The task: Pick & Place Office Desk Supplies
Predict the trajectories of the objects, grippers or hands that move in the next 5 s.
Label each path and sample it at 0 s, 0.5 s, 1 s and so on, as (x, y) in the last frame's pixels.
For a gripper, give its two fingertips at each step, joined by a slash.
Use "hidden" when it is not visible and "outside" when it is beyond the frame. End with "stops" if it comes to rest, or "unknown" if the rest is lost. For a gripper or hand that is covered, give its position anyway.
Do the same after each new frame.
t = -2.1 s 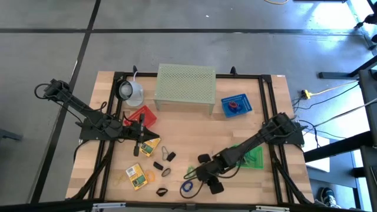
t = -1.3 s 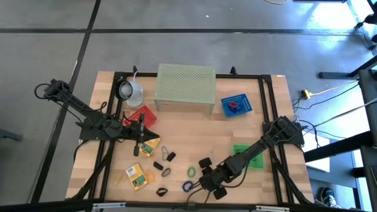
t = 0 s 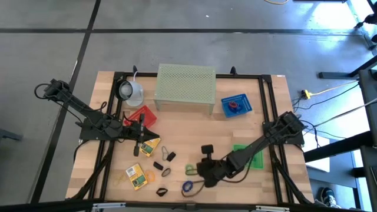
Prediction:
thin tan rubber band: (195, 167) (194, 147) (199, 133) (200, 133) (204, 150) hidden (239, 159) stops
robot's right gripper: (198, 165)/(198, 165) (196, 146)/(196, 146) (201, 134)/(201, 134) (203, 134)/(203, 134) (205, 150)/(205, 150) (229, 154)/(229, 154) (250, 156)/(250, 156) (259, 151)/(259, 150) (240, 157)/(240, 157) (241, 152)/(242, 152) (248, 153)/(248, 153)

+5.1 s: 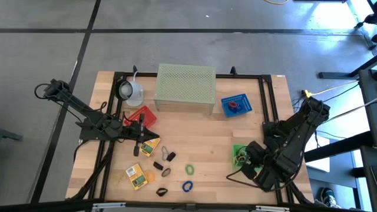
robot's left gripper: (160, 137)/(160, 137) (160, 137)/(160, 137) (160, 137)/(160, 137) (160, 137)/(160, 137) (160, 137)/(160, 137) (158, 129)/(158, 129) (158, 141)/(158, 141) stops
robot's right gripper: (249, 154)/(249, 154) (249, 159)/(249, 159) (246, 161)/(247, 161) (247, 160)/(249, 157) (242, 156)/(248, 151) (238, 154)/(243, 148) (208, 164)/(211, 156) (191, 167)/(192, 160) (190, 168)/(190, 161) (190, 164)/(190, 163) (190, 161)/(190, 160)

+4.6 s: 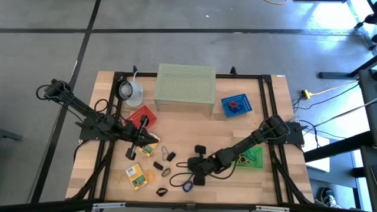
green hair tie: (190, 170) (191, 162) (193, 131) hidden hidden hidden hidden hidden hidden hidden (233, 110)
robot's right gripper: (190, 164)/(190, 163) (190, 158)/(190, 157) (192, 129)/(193, 127) (209, 112)/(210, 111) (237, 99)/(239, 98) (248, 97)/(249, 97) (238, 98)/(239, 98) (237, 102)/(238, 102) (235, 103)/(239, 102) (225, 109)/(231, 106) (218, 136)/(222, 131)

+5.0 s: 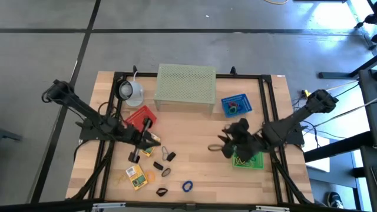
blue hair tie: (187, 186) (187, 186) (187, 186) (187, 186) (187, 186) (187, 186) (188, 185) (188, 185) (190, 173) (192, 153) (195, 143)
robot's left gripper: (161, 145)/(161, 145) (171, 164)/(171, 164) (198, 162)/(198, 167) (189, 177)/(188, 182) (189, 181)/(188, 186) (190, 181)/(189, 185) (192, 182)/(190, 186) (192, 181)/(189, 184) (192, 178)/(192, 178) (195, 156)/(195, 156) (195, 140)/(195, 140)
robot's right gripper: (218, 136)/(222, 131) (221, 145)/(224, 139) (222, 143)/(224, 137) (223, 146)/(225, 139) (222, 144)/(225, 138) (222, 144)/(225, 138) (222, 144)/(225, 138) (222, 144)/(225, 138) (222, 144)/(225, 138) (222, 139)/(225, 133) (215, 136)/(218, 130)

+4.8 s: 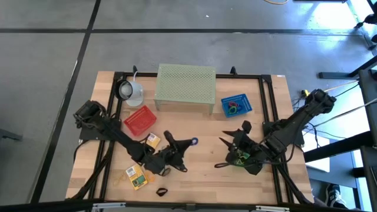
blue hair tie: (194, 141) (197, 144) (200, 147) (200, 146) (200, 146) (203, 141) (214, 124) (233, 109) (237, 106) stops
robot's left gripper: (192, 140)/(192, 141) (197, 143)/(198, 143) (198, 147)/(198, 147) (198, 147)/(198, 148) (198, 147)/(198, 147) (195, 140)/(197, 145) stops
robot's right gripper: (219, 137)/(223, 132) (205, 146)/(206, 140) (201, 150)/(202, 143) (200, 145)/(201, 140) (200, 143)/(200, 143) (201, 141)/(201, 141) (215, 123)/(215, 122) (233, 110)/(233, 110) (242, 100)/(242, 100) (241, 102)/(243, 101) (239, 103)/(244, 101)

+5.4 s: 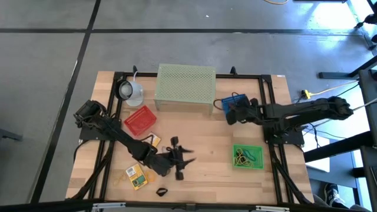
wide black hair tie: hidden hidden hidden hidden (194, 152) (198, 149) (193, 143) (189, 145) (187, 147) (190, 150) (191, 151)
robot's left gripper: (194, 152)/(195, 159) (174, 154)/(176, 159) (171, 152)/(173, 156) (173, 155)/(173, 156) (194, 152)/(194, 153) (198, 149)/(198, 149) (192, 141)/(192, 141) (189, 146)/(189, 146) (190, 146)/(190, 146) (193, 149)/(193, 149) (193, 150)/(193, 151)
robot's right gripper: (230, 108)/(234, 106) (224, 116)/(227, 113) (224, 117)/(227, 115) (224, 117)/(227, 114) (223, 117)/(226, 114) (215, 131)/(216, 126) (208, 142)/(208, 137) (205, 143)/(205, 138) (199, 151)/(199, 145) (188, 158)/(187, 150) (186, 158)/(186, 148)

